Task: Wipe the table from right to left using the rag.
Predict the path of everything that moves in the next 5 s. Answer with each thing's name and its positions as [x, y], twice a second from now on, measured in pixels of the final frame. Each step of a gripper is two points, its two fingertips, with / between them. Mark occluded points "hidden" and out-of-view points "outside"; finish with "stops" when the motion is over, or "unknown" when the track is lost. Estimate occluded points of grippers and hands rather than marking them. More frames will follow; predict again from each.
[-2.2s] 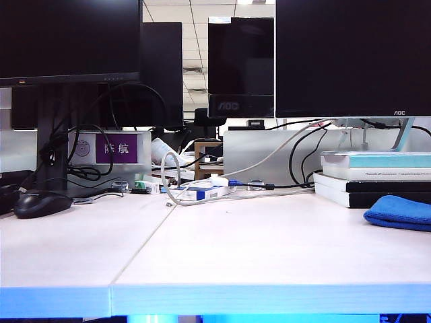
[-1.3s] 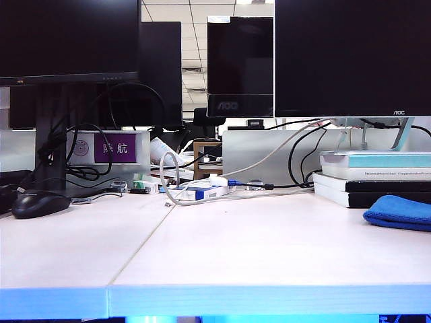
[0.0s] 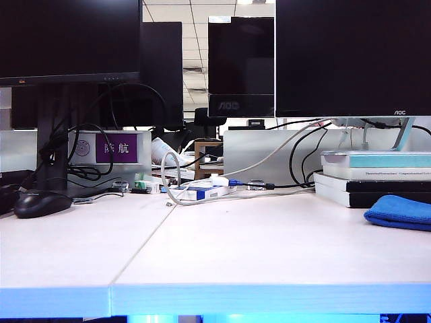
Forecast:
blue folded rag: [412, 213] [412, 213] [412, 213] [412, 213] [412, 213] [412, 213] [419, 214] [426, 217] [414, 222] [391, 226] [365, 229]
robot's right gripper: outside [412, 54]/[413, 54] [424, 96]/[425, 95] outside [426, 195]/outside [425, 216]/outside outside outside [429, 229]/[430, 229] [394, 232]/[395, 232] [355, 236]/[356, 236]

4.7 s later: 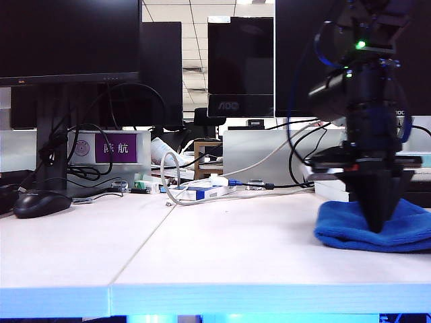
blue folded rag: [381, 227] [355, 230] [320, 232] [250, 233] [224, 231] [185, 230] [142, 230] [102, 231] [68, 231] [35, 232] [16, 234]
robot's right gripper: [380, 233]/[381, 233] [341, 238]/[341, 238] [314, 239]/[314, 239] [247, 239]/[248, 239] [222, 233]/[222, 233] [192, 235]/[193, 235] [143, 234]/[144, 234] [101, 236]/[102, 236] [65, 239]/[66, 239] [28, 240]/[29, 240] outside

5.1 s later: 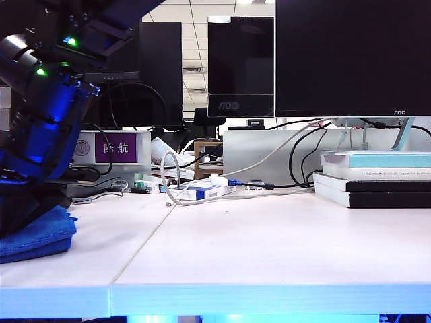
blue folded rag: [15, 234] [13, 234] [26, 235] [33, 234] [34, 234] [39, 234] [43, 236] [42, 231] stops
robot's left gripper: outside outside outside outside outside outside outside outside outside [16, 210]/[16, 210] [20, 235]/[20, 235]
robot's right gripper: outside outside [20, 243]/[22, 243] [28, 239]/[29, 238] [28, 239]/[30, 238] [37, 239]/[38, 239] [18, 231]/[59, 224] outside/[36, 185] outside/[32, 191] outside/[19, 192] outside/[31, 160]

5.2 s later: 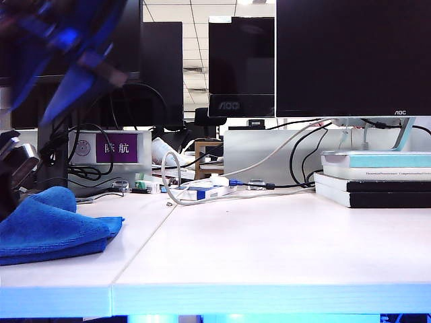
robot's left gripper: [21, 234]/[21, 234] [23, 164]/[23, 164] [14, 113]/[14, 113] outside outside outside outside outside outside stops
robot's right gripper: [16, 104]/[48, 115] [85, 20]/[86, 20] outside outside outside outside outside outside outside [342, 22]/[343, 22] [362, 38]/[362, 38]

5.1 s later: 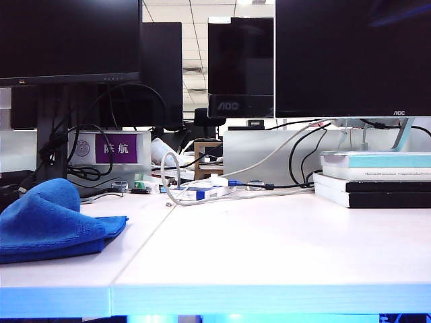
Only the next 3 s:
robot's right gripper: [380, 28]/[380, 28] outside outside outside stops

